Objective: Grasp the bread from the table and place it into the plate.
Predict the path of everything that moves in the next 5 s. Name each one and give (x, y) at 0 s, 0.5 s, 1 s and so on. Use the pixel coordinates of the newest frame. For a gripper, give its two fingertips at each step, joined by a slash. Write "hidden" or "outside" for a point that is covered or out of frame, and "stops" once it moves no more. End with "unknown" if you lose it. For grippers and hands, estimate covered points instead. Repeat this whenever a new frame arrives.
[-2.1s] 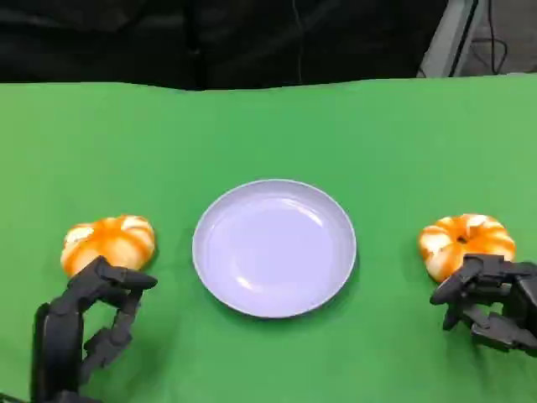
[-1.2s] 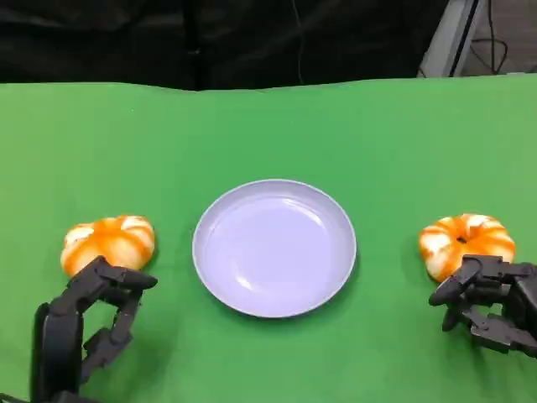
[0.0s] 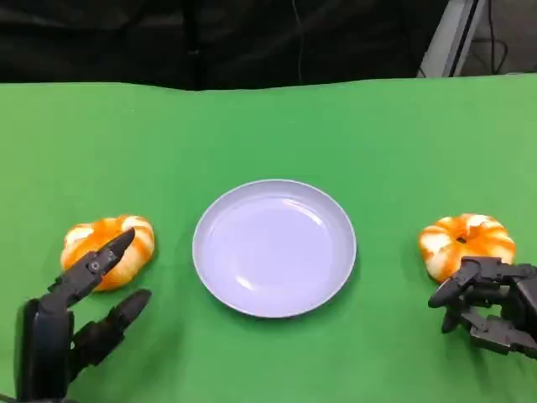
left gripper: (149, 291)/(133, 229) (133, 296)/(112, 221) (129, 305)/(112, 221) (130, 293)/(116, 209) (131, 289)/(120, 206) (130, 289)/(123, 210) (127, 289)/(128, 215) (122, 287)/(131, 218) (119, 285)/(132, 222) (119, 283)/(133, 226) (122, 283)/(133, 231)

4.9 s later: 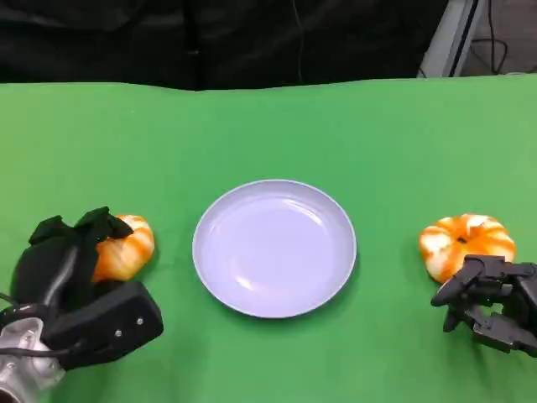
orange and white bread roll: (108, 249) (111, 248) (123, 236) (152, 220) (190, 213) (224, 217) (253, 226) (280, 233) (286, 239) (289, 248) (289, 254)
left gripper: (122, 283)/(133, 232) (125, 282)/(134, 230) (136, 273)/(145, 221) (160, 259)/(174, 208) (194, 255)/(210, 203) (226, 259)/(244, 207) (254, 266)/(273, 215) (281, 272)/(301, 223) (284, 279)/(307, 231) (285, 287)/(311, 235) (287, 292)/(313, 233)
right gripper: (446, 330)/(432, 303) (446, 329)/(432, 302) (446, 329)/(432, 302) (446, 330)/(432, 303) (445, 330)/(431, 303) (443, 330)/(428, 304) (440, 331)/(424, 304) stops

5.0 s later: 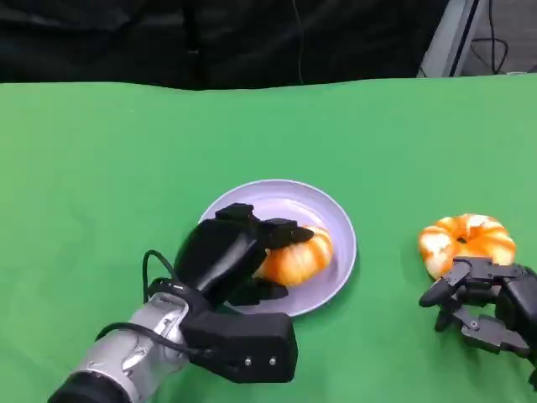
orange and white bread roll: (289, 254) (287, 254) (285, 266) (284, 273) stops
left gripper: (287, 292)/(313, 233) (287, 294)/(308, 228) (289, 300)/(305, 229) (290, 301)/(303, 226) (281, 288)/(288, 210) (256, 273)/(256, 197) (223, 264)/(218, 191) (194, 256)/(186, 187) (172, 261)/(163, 194) (159, 265)/(147, 200) (138, 278)/(123, 215)

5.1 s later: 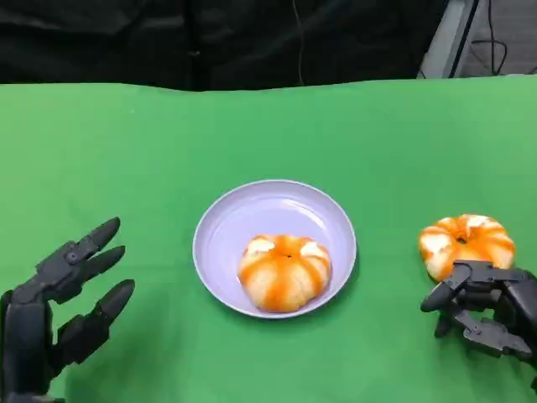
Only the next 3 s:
left gripper: (133, 281)/(118, 218) (128, 288)/(115, 227) (123, 290)/(127, 248) (111, 295)/(136, 277) (106, 296)/(126, 286) stops

